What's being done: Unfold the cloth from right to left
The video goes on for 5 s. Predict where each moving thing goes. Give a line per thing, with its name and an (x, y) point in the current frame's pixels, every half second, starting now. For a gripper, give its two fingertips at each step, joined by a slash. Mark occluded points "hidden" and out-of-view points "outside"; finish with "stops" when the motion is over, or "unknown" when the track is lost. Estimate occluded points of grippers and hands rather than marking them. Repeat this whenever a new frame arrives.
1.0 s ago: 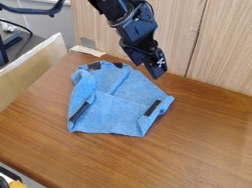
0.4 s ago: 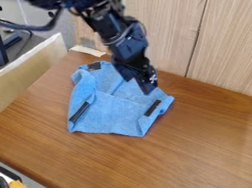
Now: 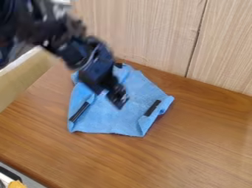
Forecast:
blue cloth: (116, 100) (116, 100) (116, 100) (116, 101) (116, 101) (116, 101) (106, 102) (94, 103) (81, 106) (77, 109) (76, 110)
black robot gripper: (120, 108)/(98, 93) (111, 113)/(88, 100) (101, 117)/(78, 106) (93, 121)/(71, 111) (90, 119)/(76, 114) (87, 118)/(81, 116) (68, 114)/(64, 113) (45, 110)/(41, 109) (25, 118)/(21, 116) (17, 127)/(13, 127) (24, 124)/(2, 128)

